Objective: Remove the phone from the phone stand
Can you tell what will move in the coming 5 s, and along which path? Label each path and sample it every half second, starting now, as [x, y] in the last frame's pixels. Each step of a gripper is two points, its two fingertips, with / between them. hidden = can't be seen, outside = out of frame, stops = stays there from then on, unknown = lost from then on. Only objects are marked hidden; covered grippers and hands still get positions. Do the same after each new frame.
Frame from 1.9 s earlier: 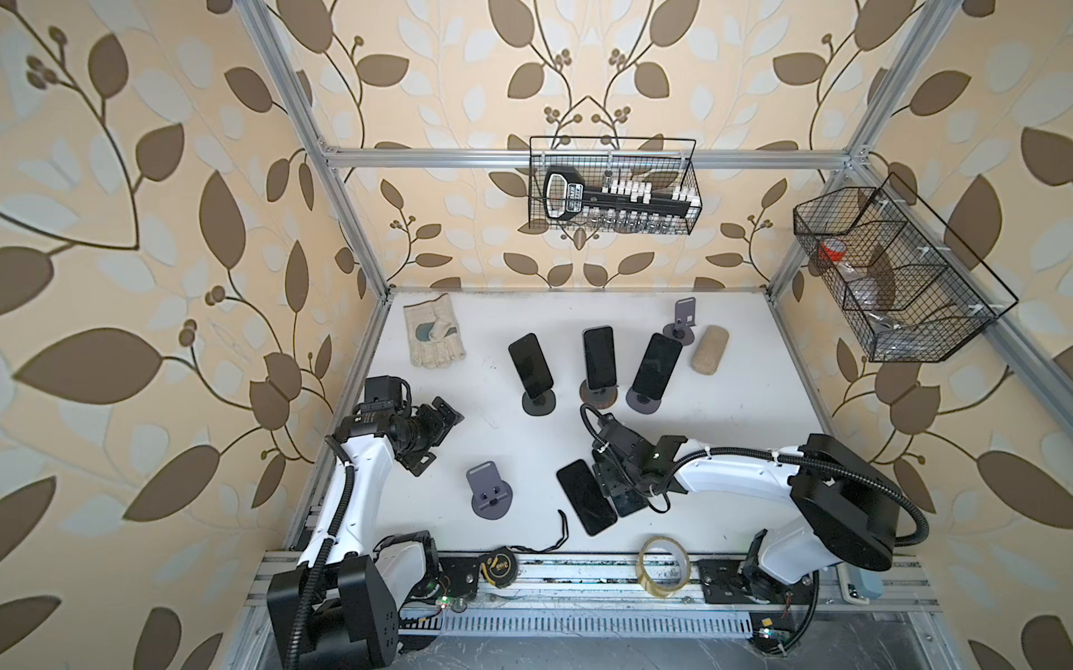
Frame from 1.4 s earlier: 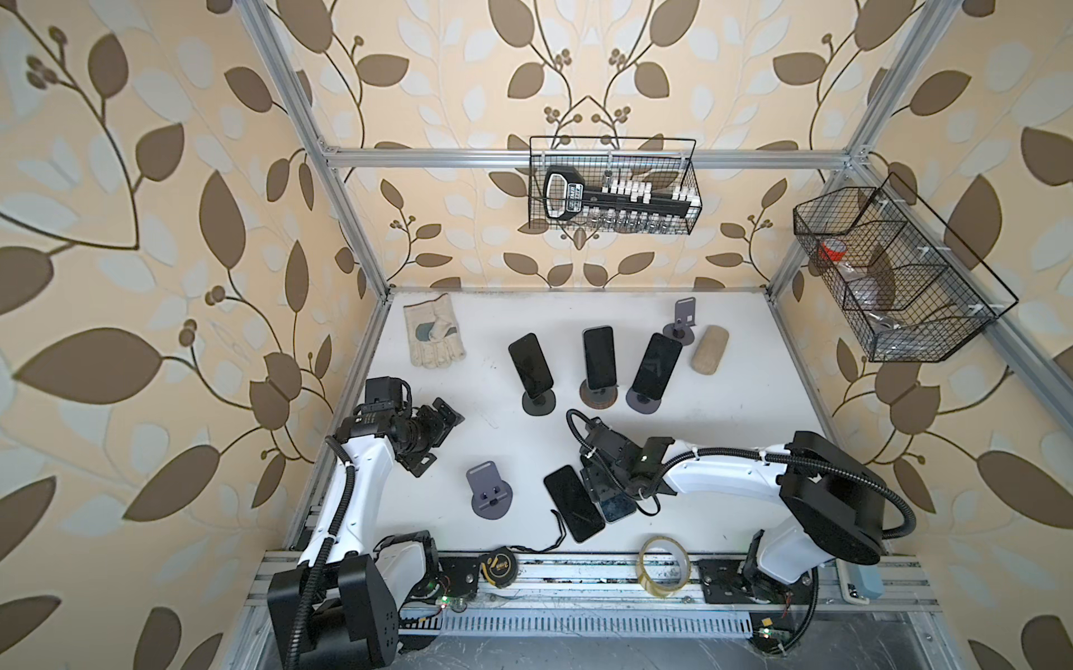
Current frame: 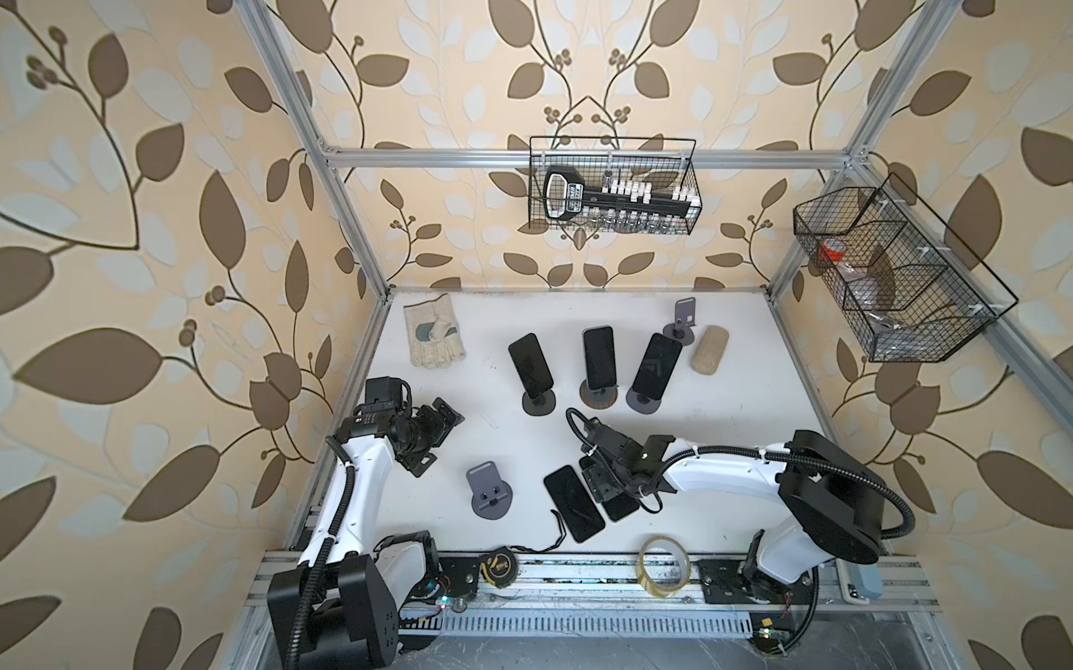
robot's left gripper: [436, 455]/[461, 418] [436, 455]/[462, 418] [437, 455]/[463, 418] [437, 455]/[463, 418] [428, 464]/[456, 426] [406, 467]/[436, 426] [397, 472]/[427, 430] stops
robot's right gripper: [589, 485]/[617, 470] [588, 485]/[615, 470] [587, 485]/[615, 469] [587, 483]/[618, 466] [563, 480]/[596, 457] [487, 488]/[524, 460] [456, 476]/[500, 450] [454, 477]/[495, 455] [461, 477]/[496, 462] [470, 485]/[501, 473] [471, 484]/[498, 473]

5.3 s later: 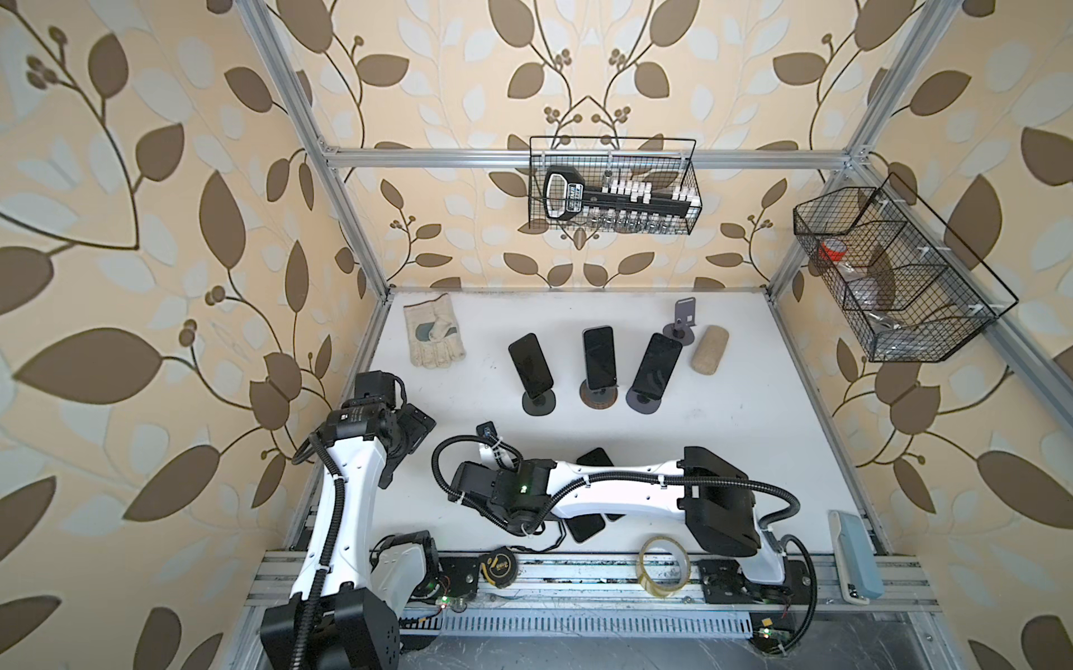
purple-grey phone stand: hidden [523, 457] [591, 446] [656, 440] [688, 433] [699, 418] [712, 396] [704, 373] [688, 345] [672, 321] [656, 314]
robot's left gripper: [390, 470]/[422, 430] [403, 460]/[434, 420] [423, 441]/[453, 407] [439, 434]/[468, 405] [445, 434]/[476, 408] [443, 435]/[476, 410] [443, 432]/[477, 408] [452, 431]/[485, 410] stops
robot's right gripper: [480, 481]/[508, 470] [512, 444]/[540, 437] [581, 430]/[608, 428] [654, 424]/[681, 428] [685, 416]/[711, 423] [693, 401]/[718, 409] [712, 379]/[737, 388] [703, 352]/[727, 359] [692, 311]/[716, 314] [668, 310]/[689, 311] [650, 305]/[670, 302]

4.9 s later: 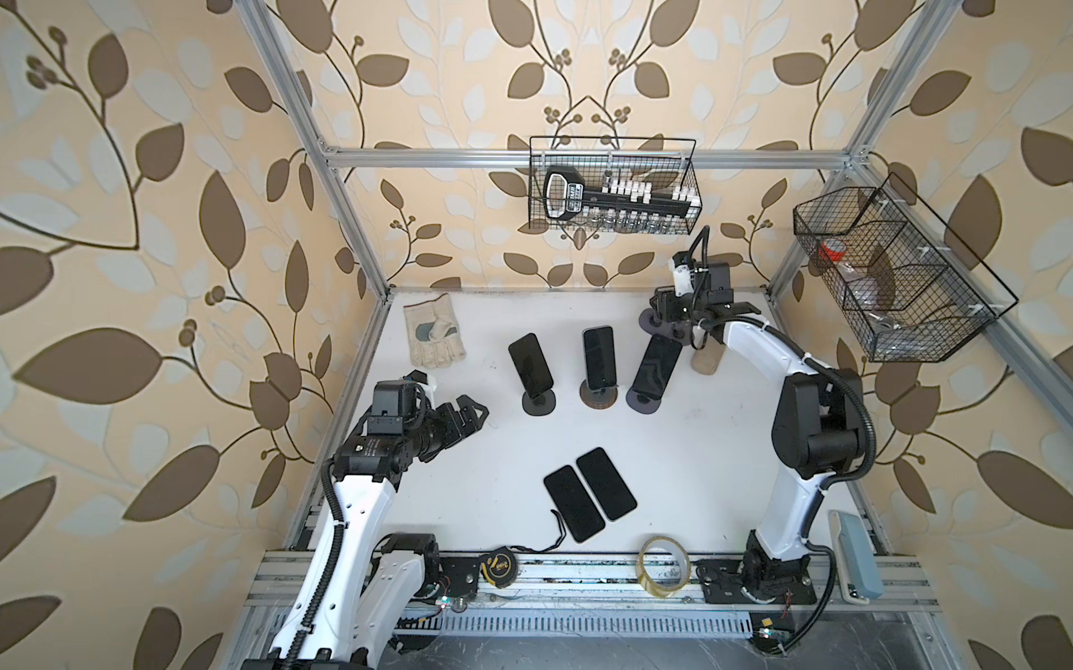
robot's left gripper: [453, 433]/[487, 411] [453, 434]/[487, 412] [453, 434]/[487, 412] [453, 435]/[487, 412] [453, 435]/[487, 412] [451, 432]/[485, 409] [450, 395]/[488, 375] [442, 391]/[484, 373] [433, 405]/[476, 387] [433, 416]/[476, 398] [432, 417]/[475, 399]
robot's right gripper: [652, 301]/[673, 298] [646, 312]/[666, 308] [638, 321]/[657, 316] [642, 321]/[667, 317] [652, 304]/[682, 303] [696, 295]/[726, 312] [698, 321]/[728, 345] [609, 325]/[651, 319] [551, 329]/[589, 311] [513, 348]/[547, 326] [505, 354]/[538, 333]

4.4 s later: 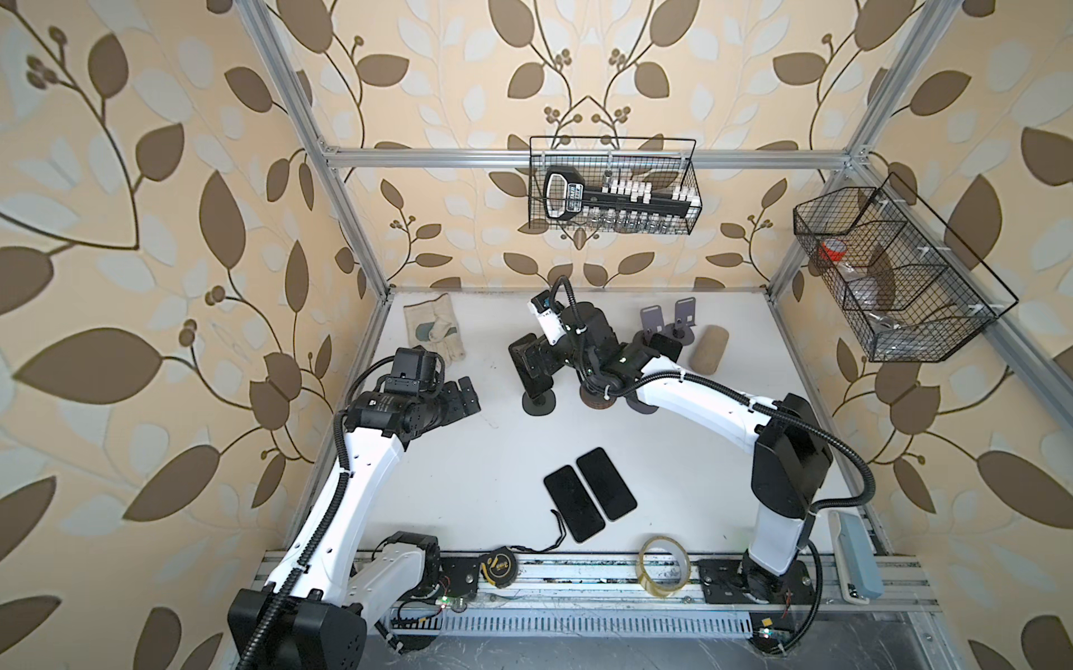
black smartphone: [530, 363] [530, 363] [530, 363] [531, 363] [533, 365] [535, 364] [538, 362] [546, 353] [558, 355] [602, 380] [637, 430]
robot's right gripper: [515, 349]/[550, 326] [506, 352]/[539, 332] [507, 361]/[538, 341] [511, 363]/[539, 347] [514, 361]/[538, 348] [516, 361]/[540, 348] [519, 358]/[543, 346] [525, 347]/[549, 335] [539, 349]/[565, 337] [580, 374]/[607, 361] [614, 424]/[640, 410]

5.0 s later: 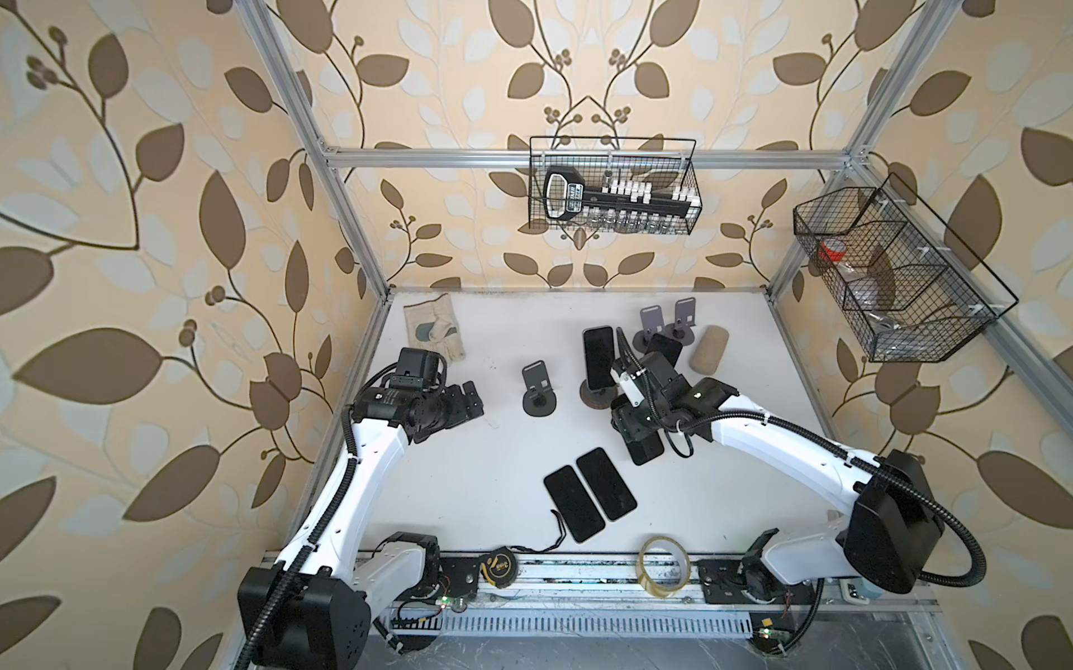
black smartphone: [637, 430] [640, 441] [644, 452] stops
robot's left gripper: [439, 422]/[481, 404] [440, 423]/[482, 404] [441, 423]/[482, 405] [441, 423]/[482, 405] [441, 423]/[482, 405] [441, 423]/[483, 405] [443, 423]/[483, 405] [443, 423]/[484, 404] [448, 423]/[488, 404] [463, 425]/[503, 407] [487, 404]/[530, 392]
robot's right gripper: [614, 424]/[640, 410] [622, 448]/[647, 433] [623, 453]/[648, 438] [622, 456]/[647, 442] [620, 456]/[646, 444] [619, 456]/[647, 443] [619, 455]/[648, 441] [614, 413]/[646, 401] [612, 383]/[653, 371] [636, 388]/[678, 381] [629, 407]/[670, 396]

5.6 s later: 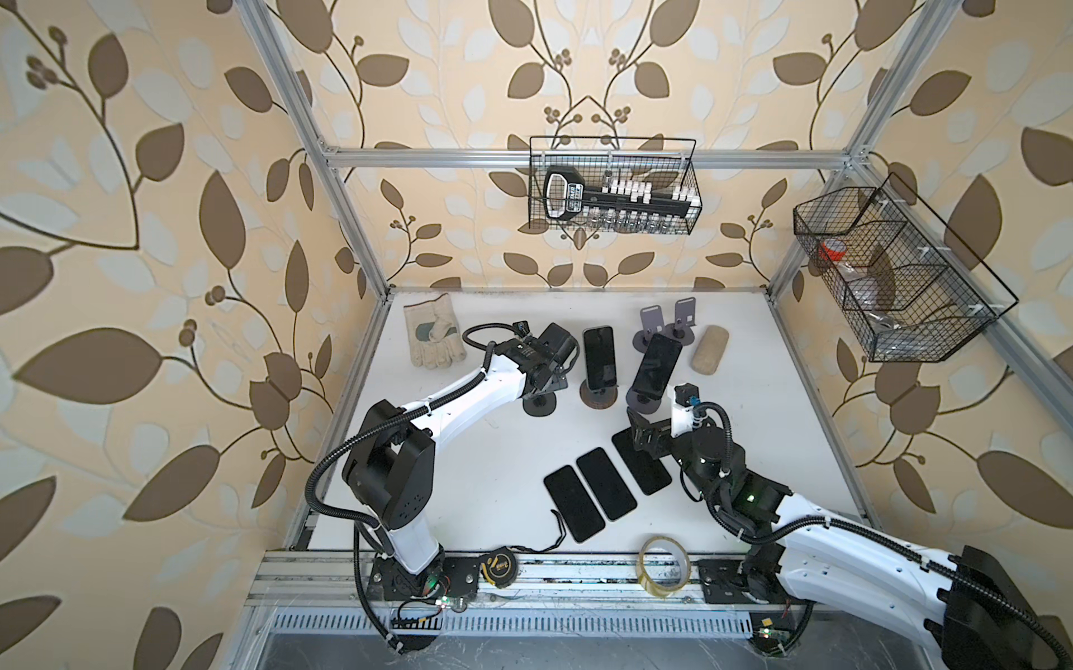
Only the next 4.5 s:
dark grey phone stand: [538, 389] [538, 389] [538, 389] [535, 389] [533, 389] [528, 389] [527, 386] [506, 371] [491, 347] [487, 340]
robot's left gripper: [508, 384]/[549, 375] [518, 373]/[557, 365] [522, 376]/[553, 370] [518, 385]/[548, 379] [520, 383]/[546, 378] [521, 380]/[542, 376] [524, 378]/[545, 375] [499, 362]/[520, 357] [482, 338]/[501, 332] [477, 334]/[495, 327]

